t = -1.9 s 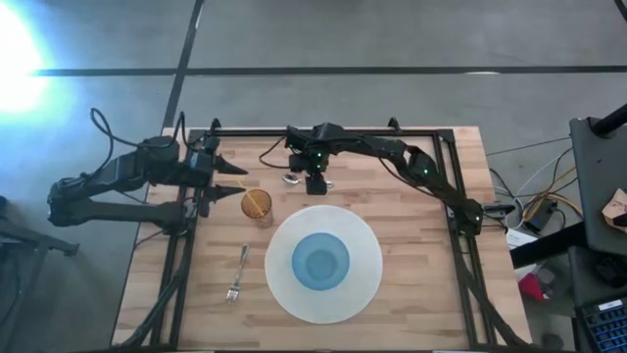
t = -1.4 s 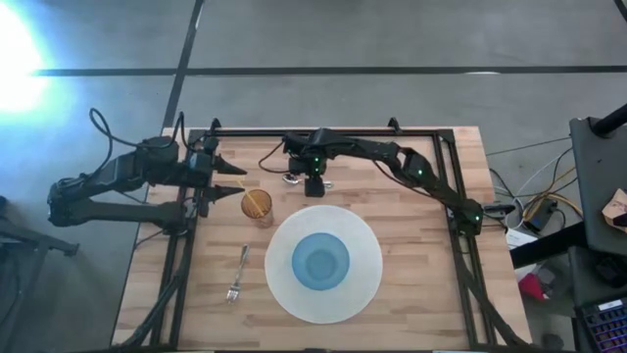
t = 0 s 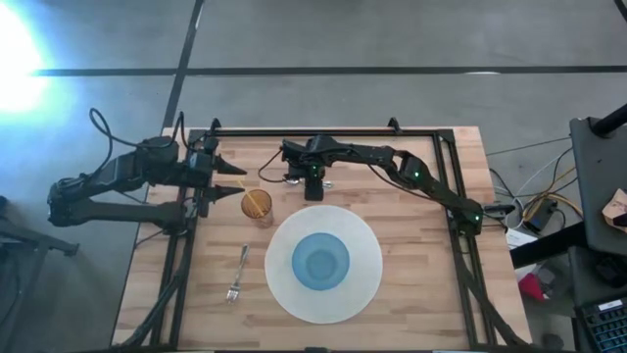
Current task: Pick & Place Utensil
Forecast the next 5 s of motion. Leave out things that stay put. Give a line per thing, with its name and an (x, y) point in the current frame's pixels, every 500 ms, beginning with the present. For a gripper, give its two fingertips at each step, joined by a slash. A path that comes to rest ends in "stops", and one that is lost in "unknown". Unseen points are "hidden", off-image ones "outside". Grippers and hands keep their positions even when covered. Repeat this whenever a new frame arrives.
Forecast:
metal spoon: (306, 181) (307, 181) (308, 181) (309, 178) (315, 170) (327, 162) (336, 180) (345, 198) (355, 206) (355, 212) (346, 220)
robot's right gripper: (311, 185)/(311, 180) (312, 182)/(312, 182) (314, 183)/(314, 182) (314, 179)/(314, 179) (319, 171)/(319, 171) (331, 159)/(331, 159) (334, 178)/(334, 178) (355, 193)/(355, 193) (372, 201)/(371, 201) (362, 205)/(362, 205) (349, 219)/(349, 219)

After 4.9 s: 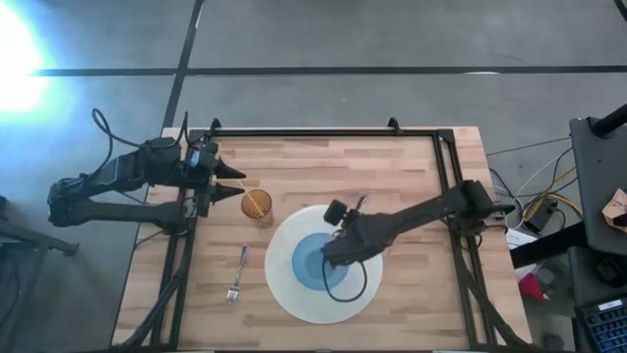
metal spoon: (349, 218) (337, 227) (330, 237) (333, 246) (333, 249) (331, 250) (328, 250) (328, 251) (329, 254) (329, 257) (328, 259)
robot's right gripper: (352, 215)/(352, 215) (335, 226)/(334, 226) (334, 233)/(334, 233) (338, 243)/(338, 243) (340, 247)/(340, 247) (336, 247)/(336, 247) (333, 247)/(333, 247) (333, 246)/(333, 246) (335, 251)/(335, 251) (337, 257)/(337, 256) (336, 258)/(335, 258)

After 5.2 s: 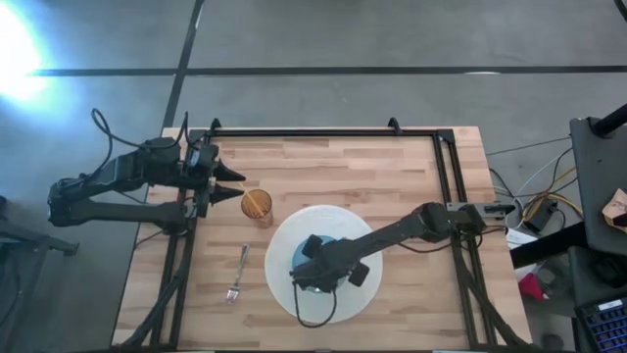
robot's left gripper: (244, 179)/(243, 192) (243, 179)/(242, 191) (243, 179)/(242, 191) (243, 179)/(242, 192) (243, 180)/(242, 193) (240, 181)/(239, 194) (226, 187)/(228, 197) (223, 206)/(228, 213) (220, 233)/(227, 240) (223, 252)/(233, 259) (227, 267)/(238, 274)
robot's right gripper: (334, 260)/(334, 259) (334, 258)/(333, 258) (331, 259)/(331, 259) (333, 260)/(329, 257) (334, 253)/(329, 247) (344, 224)/(341, 217) (362, 211)/(361, 202) (369, 202)/(369, 193) (372, 197)/(372, 188) (368, 193)/(369, 184) (368, 194)/(369, 184)

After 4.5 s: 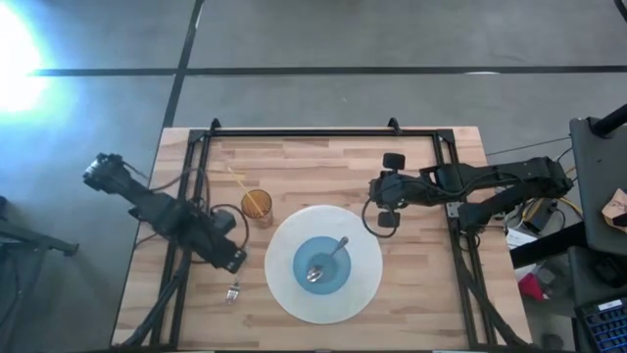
robot's left gripper: (223, 252)/(233, 259) (227, 267)/(238, 274) (231, 272)/(242, 277) (231, 272)/(242, 276) (233, 273)/(244, 276) (231, 275)/(242, 278) (233, 276)/(238, 278) (235, 278)/(236, 278) (235, 278)/(235, 278) (236, 278)/(236, 278) (242, 276)/(242, 276)

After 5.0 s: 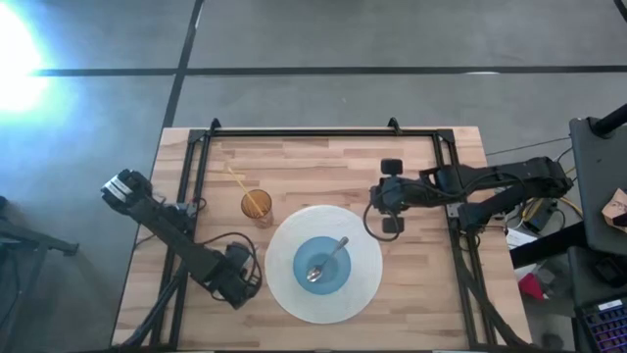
metal fork: (240, 271) (252, 264) (264, 258) (275, 251) (283, 241) (291, 231) (294, 224) (294, 220) stops
robot's left gripper: (242, 276)/(242, 276) (253, 270)/(253, 270) (268, 259)/(268, 259) (279, 253)/(279, 253) (290, 242)/(290, 242) (295, 234)/(295, 234) (295, 221)/(296, 221) stops
robot's right gripper: (370, 201)/(370, 193) (373, 214)/(372, 203) (374, 226)/(374, 212) (368, 238)/(369, 224) (354, 248)/(354, 234) (344, 250)/(343, 236) (330, 230)/(333, 217) (312, 225)/(316, 214) (302, 215)/(307, 204) (300, 207)/(304, 199) (302, 201)/(302, 200)

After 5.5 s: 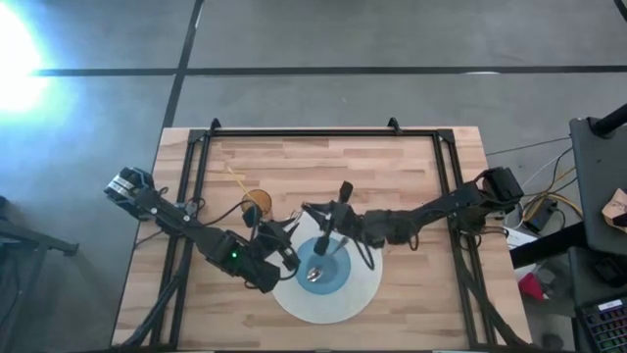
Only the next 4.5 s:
metal fork: (299, 212) (310, 204) (331, 202) (341, 205) (344, 213) (345, 221) (336, 230) (329, 239) (325, 244) (322, 249)
robot's right gripper: (303, 201)/(303, 200) (311, 198)/(311, 198) (329, 199)/(330, 199) (364, 189)/(364, 189) (374, 191)/(374, 190) (359, 197)/(359, 197) (342, 208)/(342, 208) (335, 217)/(335, 217) (326, 225)/(326, 225) (329, 223)/(329, 222)

